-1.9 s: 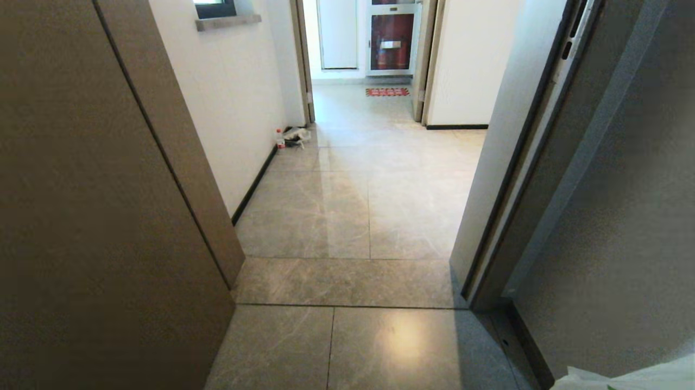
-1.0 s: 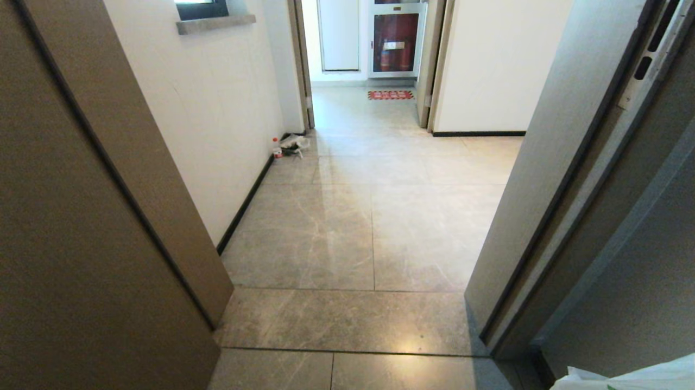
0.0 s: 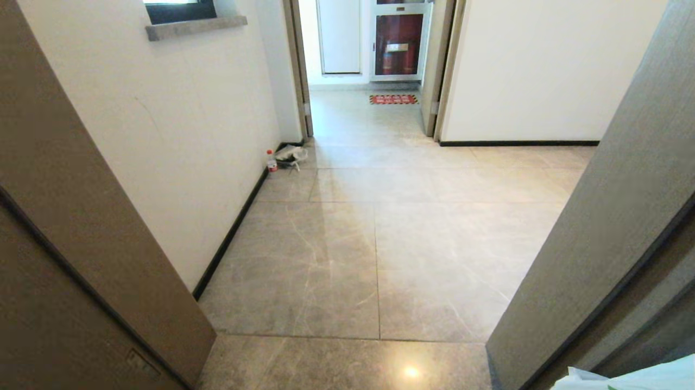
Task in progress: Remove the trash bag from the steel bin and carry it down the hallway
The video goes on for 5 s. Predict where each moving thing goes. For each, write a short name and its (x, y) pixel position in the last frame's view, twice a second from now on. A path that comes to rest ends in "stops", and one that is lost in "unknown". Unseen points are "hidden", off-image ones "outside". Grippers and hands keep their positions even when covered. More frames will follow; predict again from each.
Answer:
white plastic trash bag with green print: (632, 378) (632, 385) (626, 387) (645, 386) (645, 386) (642, 385) (634, 384) stops

